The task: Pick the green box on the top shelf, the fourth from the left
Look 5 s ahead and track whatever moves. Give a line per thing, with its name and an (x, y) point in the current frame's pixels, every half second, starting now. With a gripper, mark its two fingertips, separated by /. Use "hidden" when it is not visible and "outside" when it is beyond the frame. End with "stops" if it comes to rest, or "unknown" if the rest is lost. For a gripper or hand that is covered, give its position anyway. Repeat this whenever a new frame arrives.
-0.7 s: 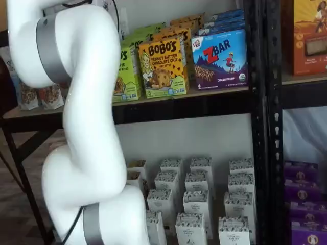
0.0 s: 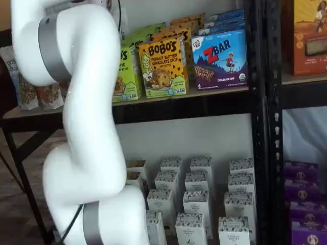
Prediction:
robot gripper: (99, 35)/(113, 35) (102, 41)/(116, 39) (106, 46)/(119, 44) (109, 52)/(122, 49) (111, 57)/(123, 53) (112, 60)/(124, 55) (112, 61)/(124, 56) (113, 62)/(124, 56) (114, 62)/(123, 57) stops

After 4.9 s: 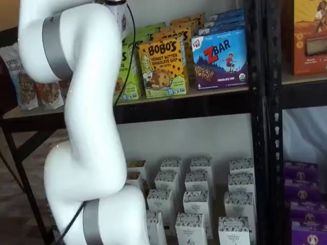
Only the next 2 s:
green Bobo's oat bites box: (120, 73) (117, 71) (114, 68) (110, 63) (107, 60)
robot gripper: (115, 61)/(121, 58) (114, 57)/(120, 55) (112, 53)/(118, 51) (107, 46)/(114, 45) (105, 42)/(111, 41)

